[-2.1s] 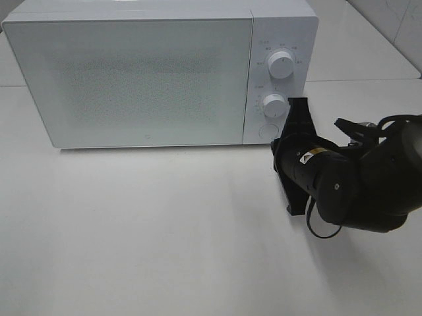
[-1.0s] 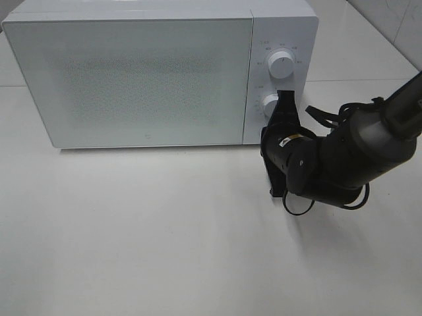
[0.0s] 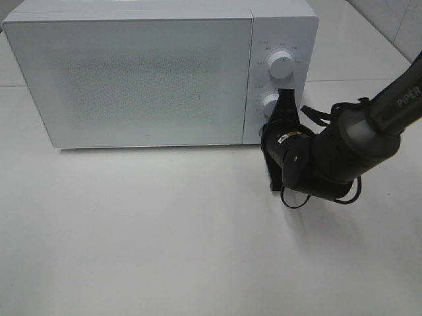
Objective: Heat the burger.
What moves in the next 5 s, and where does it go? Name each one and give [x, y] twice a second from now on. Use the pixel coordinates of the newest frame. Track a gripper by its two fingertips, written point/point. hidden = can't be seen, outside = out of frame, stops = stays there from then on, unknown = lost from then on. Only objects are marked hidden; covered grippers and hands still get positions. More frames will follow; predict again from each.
white microwave door: [136, 83] [136, 83] [133, 94] [130, 105] [111, 121] [88, 137] [74, 147] stops
right gripper: [268, 129]/[268, 134] [268, 128]/[268, 133] [267, 128]/[267, 133] [267, 128]/[267, 133] [267, 128]/[267, 133] [267, 127]/[267, 132] [267, 127]/[267, 131] [271, 135]/[272, 140] [262, 124]/[270, 153] [251, 127]/[269, 166] [239, 134]/[263, 165]

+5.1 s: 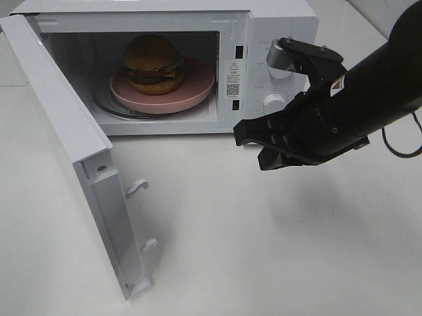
right gripper: [237, 136]/[262, 165] [280, 145]/[303, 143] [295, 140]/[325, 133] [300, 153]/[320, 128] [299, 163]/[309, 122] [271, 154]/[281, 115] [238, 141]/[246, 105] [212, 134]/[219, 98] [191, 129]/[198, 95] [178, 129]/[185, 94] [174, 131]/[181, 96]

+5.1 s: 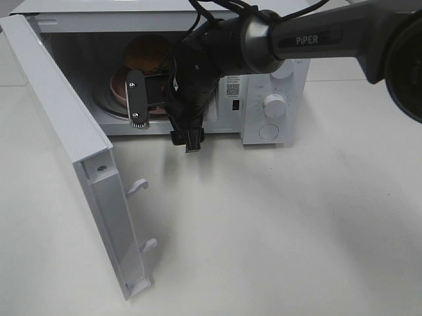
pink plate: [162, 86] [162, 86] [162, 90] [162, 98] [160, 106] [157, 114] [159, 110] [172, 114] [194, 119] [219, 122] [252, 125]
burger: [154, 65] [154, 65] [154, 68] [154, 75] [150, 83] [145, 90] [146, 85] [159, 90] [182, 92] [208, 92] [241, 92]
right gripper: [173, 132]/[181, 96] [179, 132]/[184, 97] [179, 116]/[181, 109] [181, 122]/[183, 116] [184, 128]/[187, 122] [190, 132]/[193, 126] [198, 126]/[202, 120] [217, 130]/[221, 123] [246, 133]/[250, 126] [280, 137]/[284, 130] [307, 140]/[311, 132]

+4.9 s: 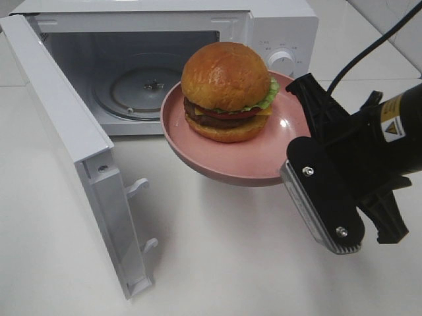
pink plate: [240, 125] [300, 124] [360, 123] [421, 122] hidden hidden hidden hidden hidden [421, 225] [421, 225]
burger: [228, 92] [292, 92] [357, 92] [421, 92] hidden hidden hidden hidden hidden hidden hidden
right gripper: [307, 140]/[311, 132] outside outside outside outside outside outside [421, 228]/[421, 220] [418, 233]/[419, 224] [415, 241]/[420, 222] [389, 237]/[421, 211]

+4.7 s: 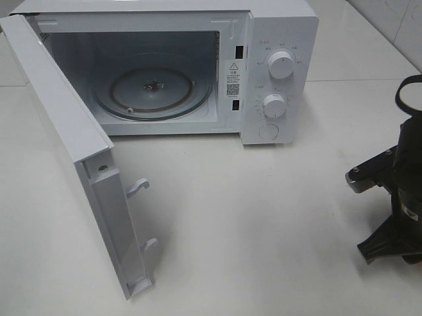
right gripper: [414, 245]/[421, 221] [373, 232]/[421, 204] [405, 241]/[421, 219] outside outside outside outside outside outside outside outside

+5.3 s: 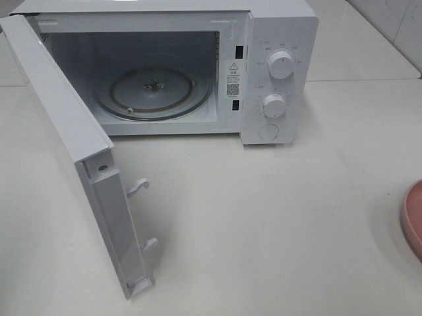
white microwave door: [74, 147] [74, 147] [74, 147] [74, 147] [74, 147] [90, 142] [125, 112] [135, 88] [136, 86] stops
left gripper: outside outside outside outside [3, 102]/[5, 106] [36, 107]/[38, 111] [68, 106]/[70, 110] [100, 99]/[103, 103] [129, 89]/[131, 92] [159, 90]/[161, 93] [188, 92]/[192, 95]

